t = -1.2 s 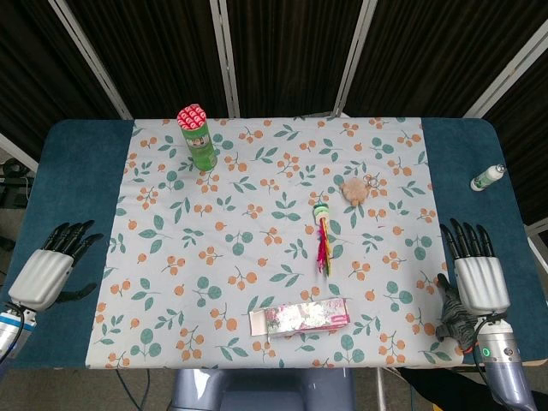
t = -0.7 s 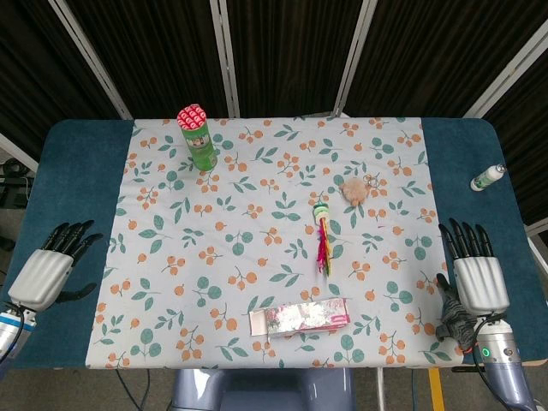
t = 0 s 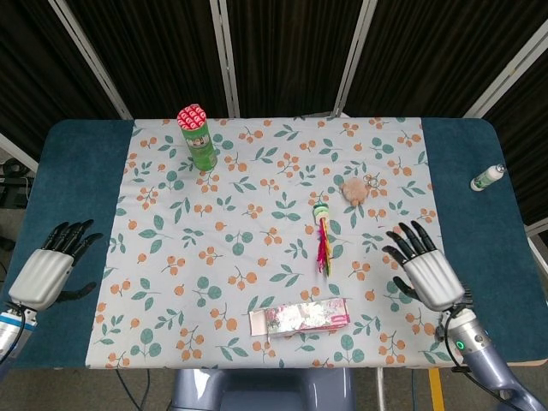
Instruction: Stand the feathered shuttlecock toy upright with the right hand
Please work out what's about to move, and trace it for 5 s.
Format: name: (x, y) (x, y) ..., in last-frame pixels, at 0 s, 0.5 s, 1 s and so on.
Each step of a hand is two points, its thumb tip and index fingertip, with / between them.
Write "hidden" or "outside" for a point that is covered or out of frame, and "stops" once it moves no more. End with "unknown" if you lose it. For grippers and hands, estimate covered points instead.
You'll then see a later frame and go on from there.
feathered shuttlecock toy: (323, 237) (323, 237) (323, 237) (323, 237) (322, 237) (321, 237) (321, 237) (320, 236) (322, 231) (332, 231) (345, 234)
right robot hand: (395, 278)/(384, 248) (346, 285)/(333, 264) (334, 274)/(325, 253) (332, 269)/(322, 250) (328, 267)/(319, 250) (325, 265)/(317, 251) (324, 263)/(316, 251) (322, 261)/(315, 250) (328, 247)/(322, 235) (339, 228)/(335, 216) (351, 218)/(349, 205)

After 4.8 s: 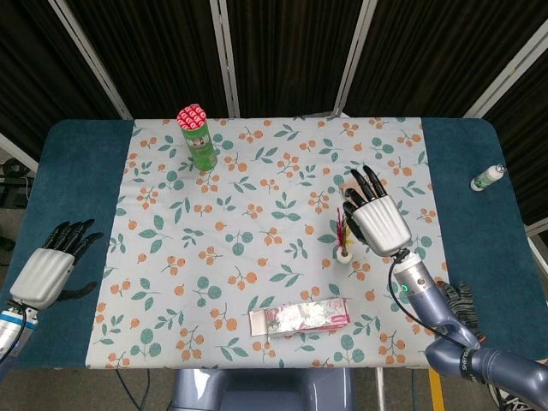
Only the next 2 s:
feathered shuttlecock toy: (343, 237) (349, 229) (353, 221) (356, 223) (362, 227)
right robot hand: (347, 219)/(345, 206) (358, 216)/(355, 204) (365, 216)/(362, 202) (370, 217)/(366, 203) (384, 220)/(375, 191)

